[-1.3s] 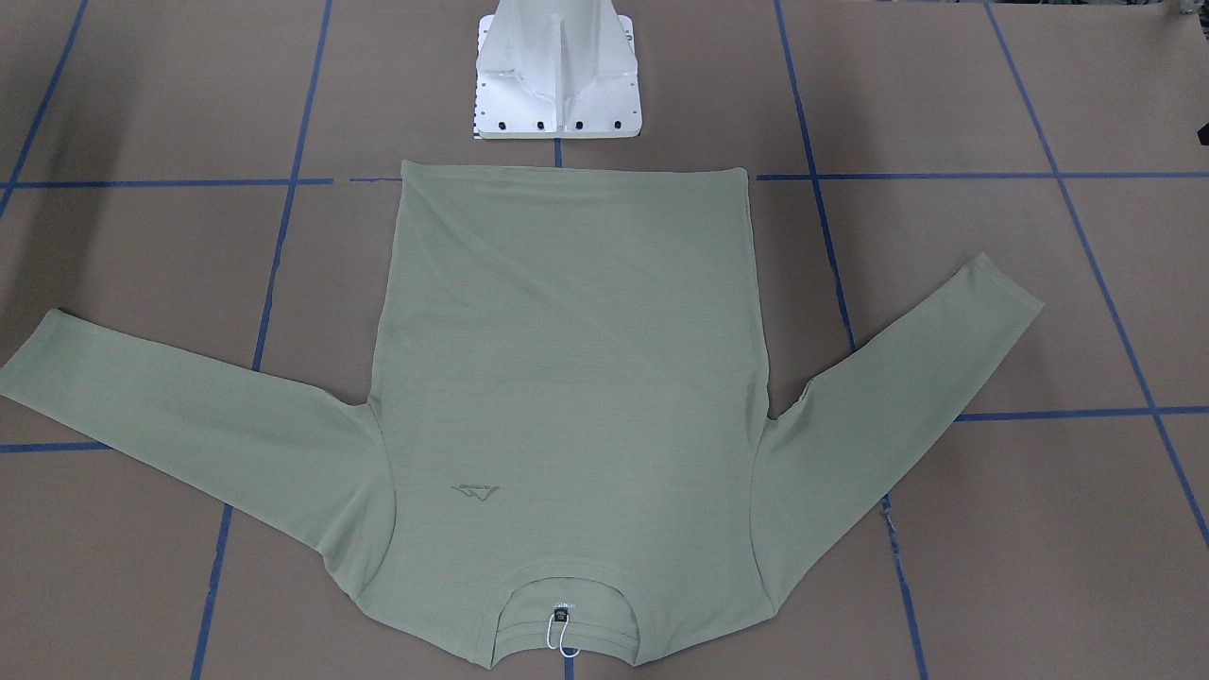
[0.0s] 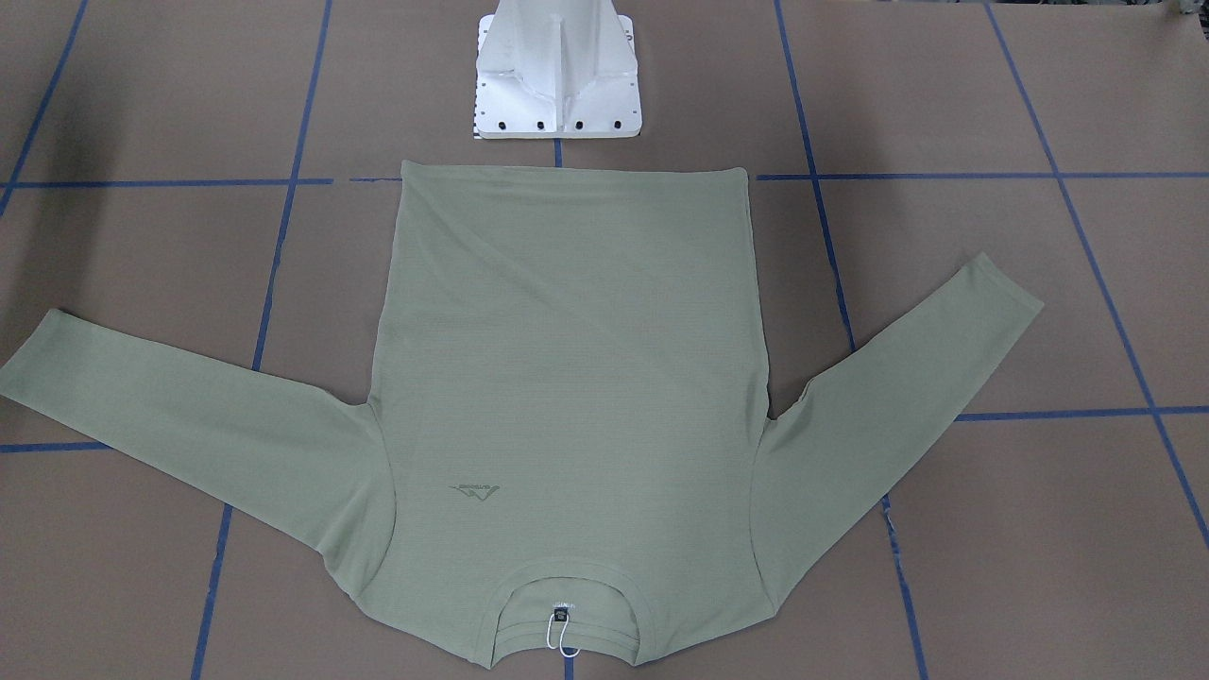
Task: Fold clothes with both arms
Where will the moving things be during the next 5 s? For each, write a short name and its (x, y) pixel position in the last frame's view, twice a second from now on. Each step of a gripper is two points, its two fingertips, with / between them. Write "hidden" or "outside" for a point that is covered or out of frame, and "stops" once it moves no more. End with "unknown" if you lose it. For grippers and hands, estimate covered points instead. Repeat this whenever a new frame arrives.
robot's right gripper: outside outside outside (11, 345)/outside (14, 369)/outside (20, 376)/outside (27, 375)/outside (23, 377)/outside (17, 385)/(15, 386) (39, 380)/(36, 380) (82, 336)/(80, 336)

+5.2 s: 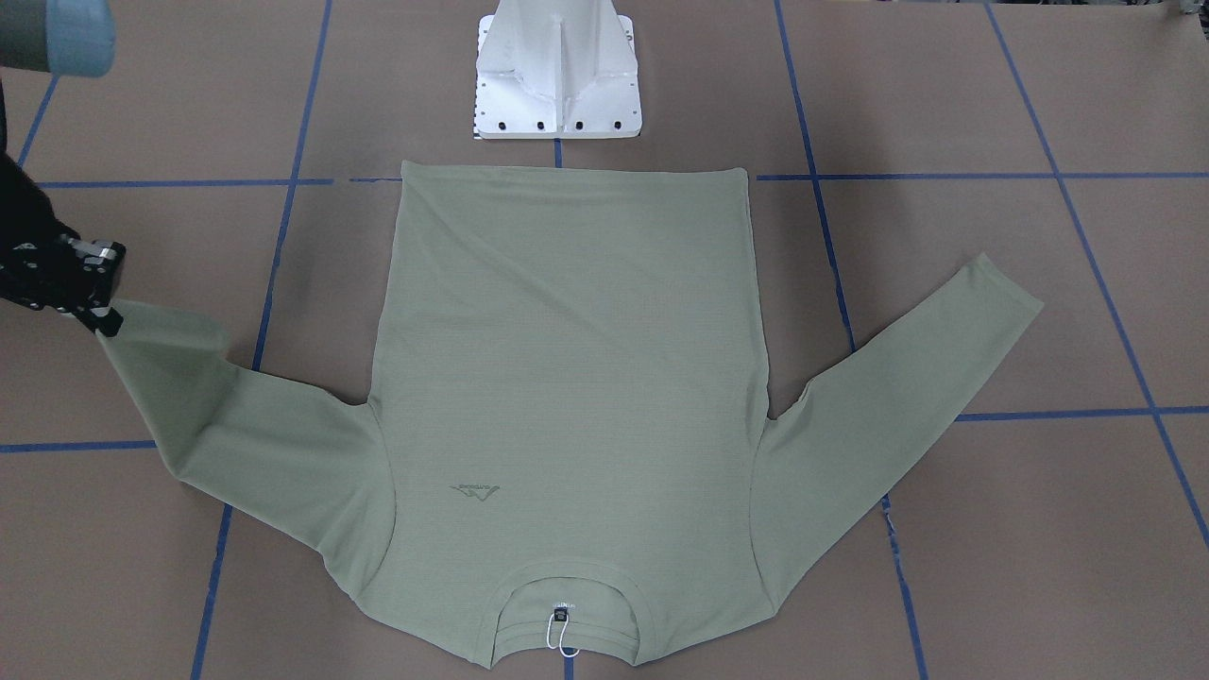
green long-sleeve shirt: (571, 417) (584, 417) (598, 417) (611, 417) stops
robot's left gripper: outside outside outside outside outside outside outside outside/(1137, 243) (1131, 263)/(1057, 241) (1043, 260)/(979, 240) (1017, 260)/(958, 240)
robot's right gripper: (117, 330)/(114, 330) (325, 350)/(323, 350) (584, 412)/(582, 411) (679, 404)/(677, 403) (728, 393)/(725, 392) (773, 394)/(714, 377) (746, 418)/(650, 399) (525, 430)/(423, 433) (237, 365)/(132, 384) (150, 308)/(46, 328) (144, 304)/(41, 323)

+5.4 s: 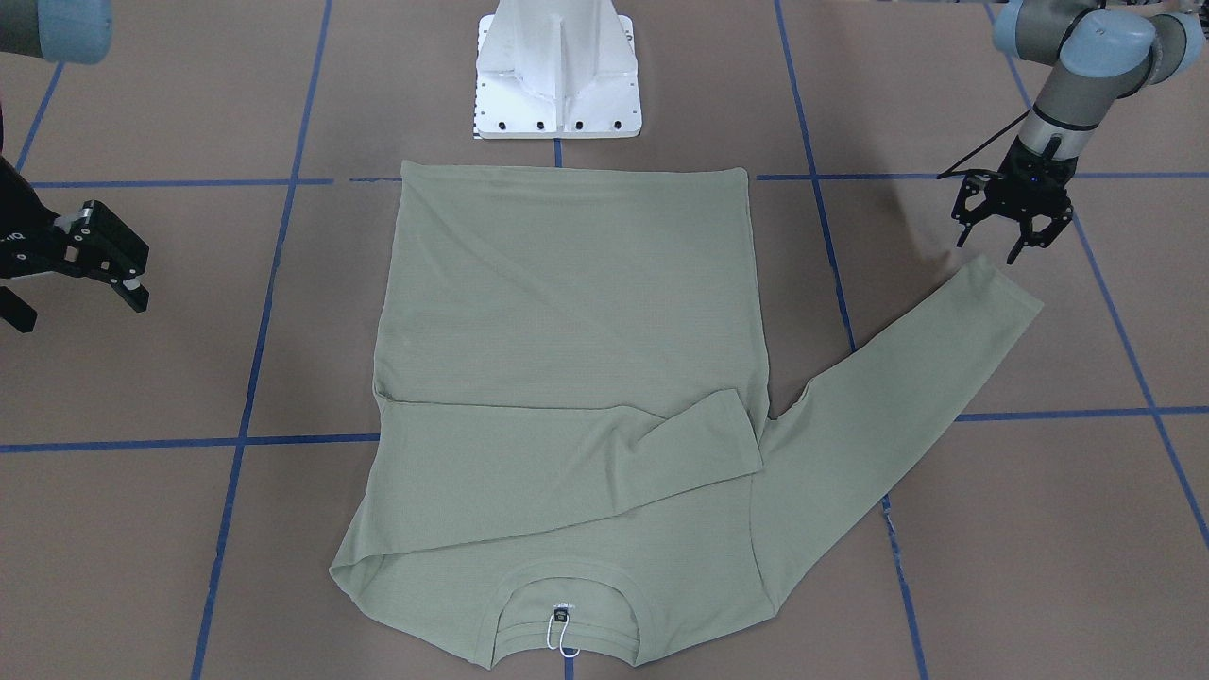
green long-sleeve shirt: (612, 417) (612, 417) (612, 417) (611, 418) (608, 419) (605, 421) (593, 420) (581, 418) stops
robot's left gripper: (1008, 262)/(960, 245) (1004, 263)/(964, 249) (995, 265)/(968, 255) (985, 263)/(977, 261) (975, 265)/(973, 264) (940, 297)/(938, 297) (777, 310)/(775, 310) (562, 378)/(560, 378) (455, 396)/(453, 396) (418, 372)/(416, 372) (415, 360)/(366, 344)
robot's right gripper: (144, 305)/(40, 324) (144, 306)/(41, 325) (144, 307)/(40, 326) (144, 306)/(41, 325) (117, 305)/(14, 326) (18, 298)/outside outside stops

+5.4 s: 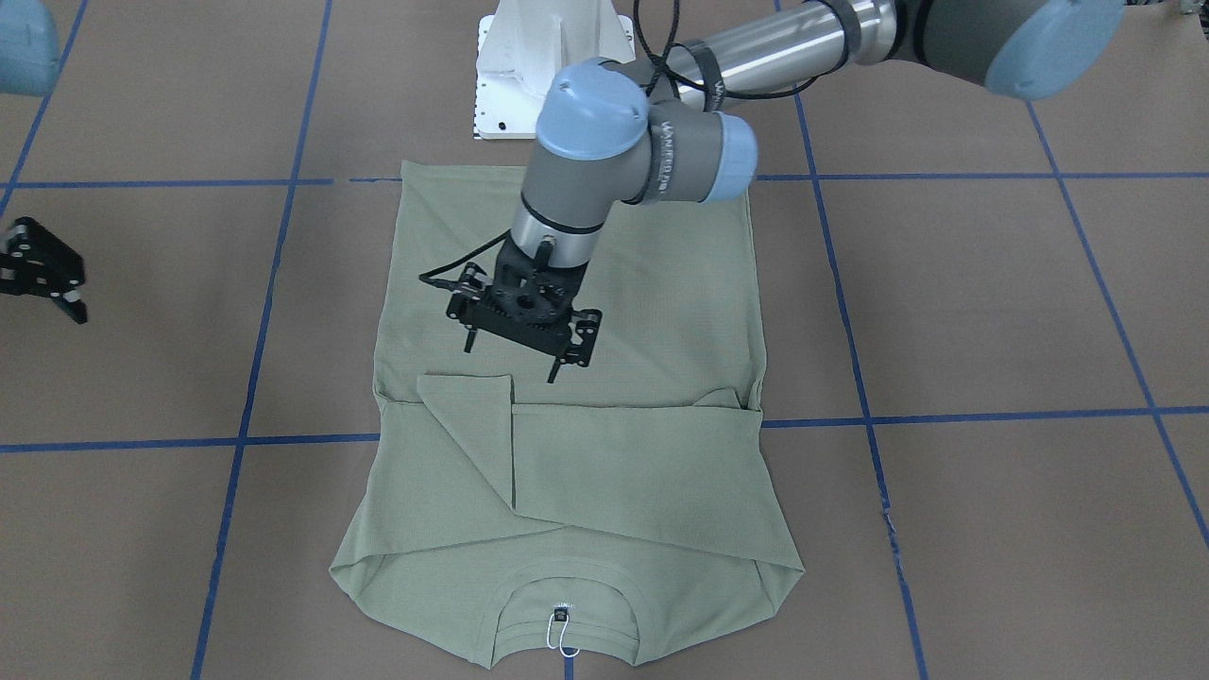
robot's left gripper: (543, 376)/(469, 347) (740, 398)/(665, 363) (853, 402)/(781, 358) (861, 396)/(790, 351) (860, 395)/(790, 350) (860, 395)/(789, 350) (860, 395)/(789, 350) (860, 395)/(789, 349) (858, 394)/(788, 349) (854, 390)/(784, 346) (852, 385)/(781, 342)
robot's right gripper: (78, 317)/outside (311, 336)/(217, 360) (474, 377)/(400, 387) (527, 384)/(471, 388) (527, 383)/(480, 386) (519, 387)/(482, 389) (515, 387)/(486, 389) (499, 389)/(498, 389) (470, 417)/(468, 417) (383, 472)/(381, 472) (398, 476)/(376, 481)

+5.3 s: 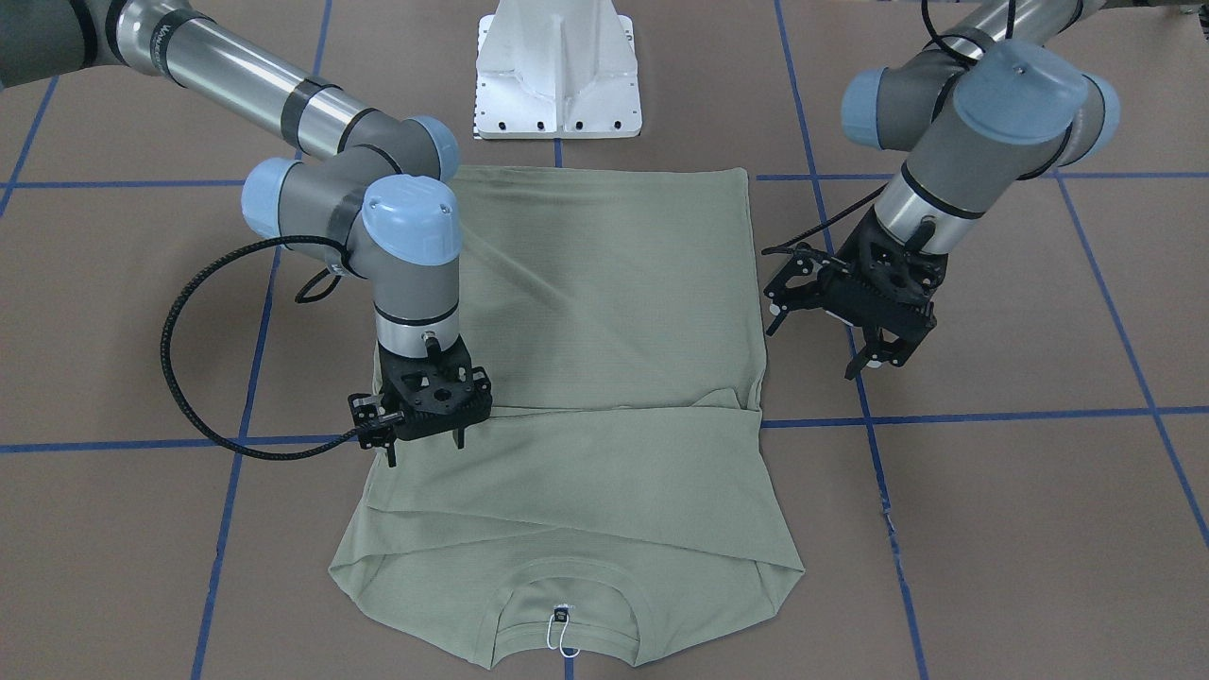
robot's left gripper: (845, 372)/(774, 332) (792, 284)/(725, 259) (718, 210)/(667, 201) (738, 184)/(697, 182) (755, 180)/(720, 180) (755, 179)/(719, 179) (752, 182)/(722, 182) (751, 183)/(722, 183) (749, 185)/(725, 185) (745, 185)/(728, 185) (736, 184)/(735, 184)
robot's right gripper: (451, 445)/(396, 460) (442, 314)/(369, 326) (405, 198)/(347, 207) (401, 166)/(350, 171) (400, 161)/(348, 165) (401, 161)/(349, 165) (402, 161)/(349, 164) (403, 160)/(350, 164) stops

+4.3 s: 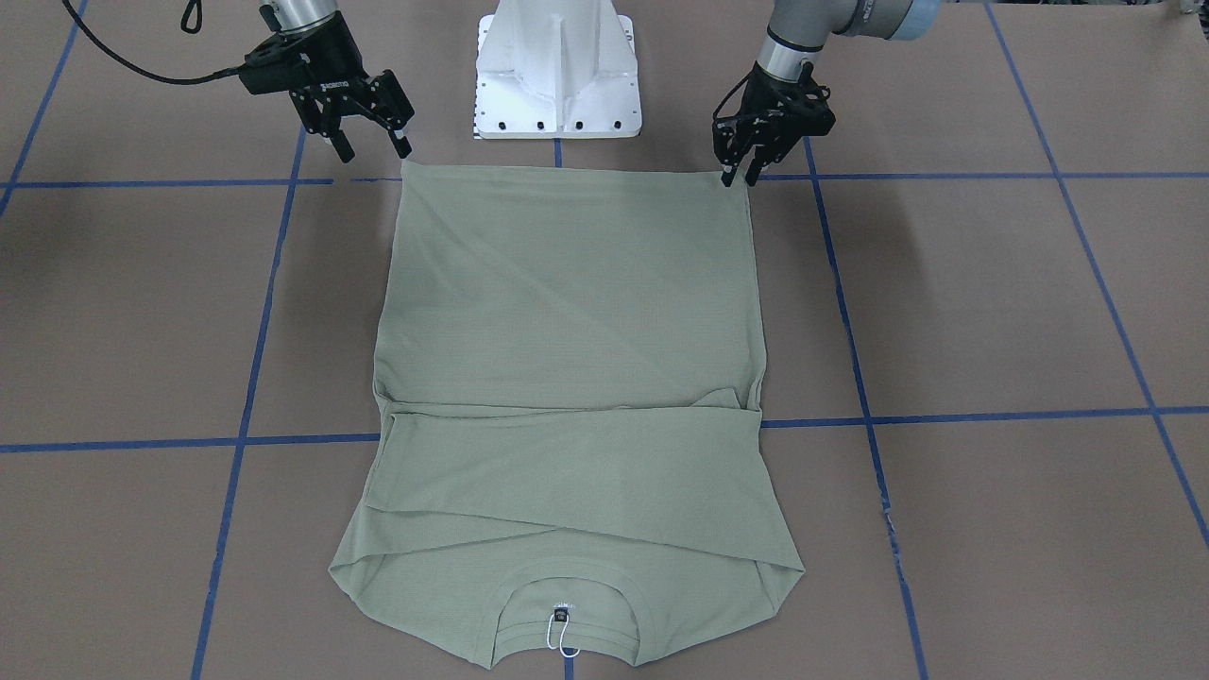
green long-sleeve shirt: (571, 416) (571, 416) (569, 416) (568, 416) (567, 416) (567, 416) (567, 416) (567, 414) (565, 359) (564, 310) (571, 335)
robot's left gripper: (748, 185)/(726, 185) (738, 185)/(734, 185) (728, 173)/(727, 173) (714, 155)/(713, 155) (711, 150)/(710, 150) (711, 150)/(710, 150) (711, 150)/(710, 150) (711, 149)/(710, 149) (711, 130)/(710, 129) (725, 4)/(724, 3) (731, 44)/(730, 43)
robot's right gripper: (406, 158)/(353, 162) (409, 157)/(356, 161) (416, 157)/(376, 154) (435, 159)/(397, 153) (433, 173)/(396, 167) (430, 175)/(394, 168) (426, 173)/(403, 169) (421, 173)/(406, 170) (408, 151)/(406, 151) (375, 49)/(374, 49) (385, 67)/(383, 67)

